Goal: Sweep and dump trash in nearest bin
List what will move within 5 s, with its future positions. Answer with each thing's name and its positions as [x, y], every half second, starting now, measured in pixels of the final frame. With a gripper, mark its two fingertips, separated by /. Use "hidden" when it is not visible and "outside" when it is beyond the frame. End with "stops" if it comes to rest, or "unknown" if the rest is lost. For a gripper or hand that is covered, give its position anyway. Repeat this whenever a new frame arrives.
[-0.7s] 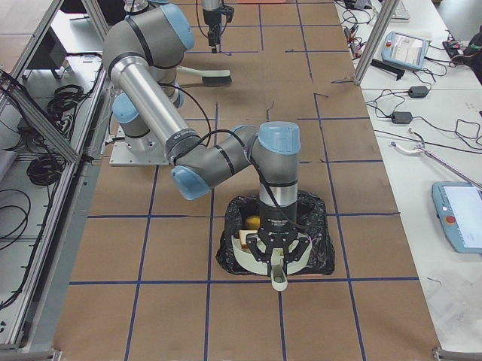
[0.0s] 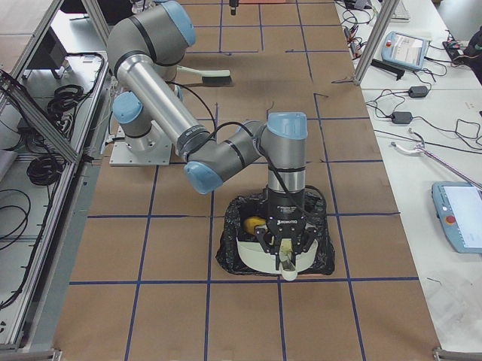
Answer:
pale green dustpan: [277, 256] [276, 254] [275, 253] [283, 231] [296, 197] [312, 151] [328, 106] [333, 73] [325, 64] [311, 66] [297, 69]
white bread slice: [268, 234] [274, 238] [280, 241] stops
robot's left gripper: [237, 7]/[234, 15] outside outside/[239, 0] outside/[238, 5] outside/[238, 3] outside/[236, 1] outside/[236, 2] outside outside stops
robot's right gripper: [278, 271]/[292, 271] [280, 268]/[293, 268] [275, 262]/[289, 262] [283, 238]/[297, 237] [307, 197]/[320, 194] [322, 162]/[333, 159] [324, 114]/[334, 111] [312, 82]/[320, 81] [297, 67]/[302, 68] [278, 62]/[281, 65] [266, 64]/[268, 68]

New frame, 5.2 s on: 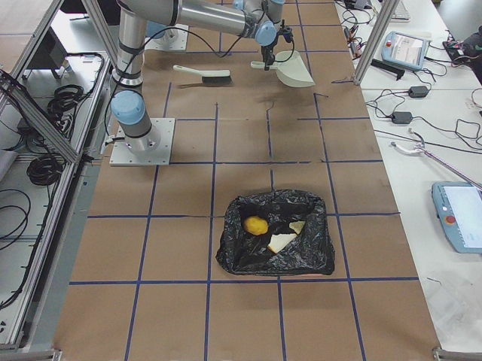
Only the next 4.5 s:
robot's right gripper: [265, 67]/[266, 70] [267, 70]/[268, 74] [269, 70]/[270, 73] [268, 70]/[268, 74] [268, 69]/[269, 73] [273, 61]/[274, 72] [276, 55]/[277, 67] [272, 56]/[276, 70] [259, 57]/[262, 72] [254, 55]/[256, 70]

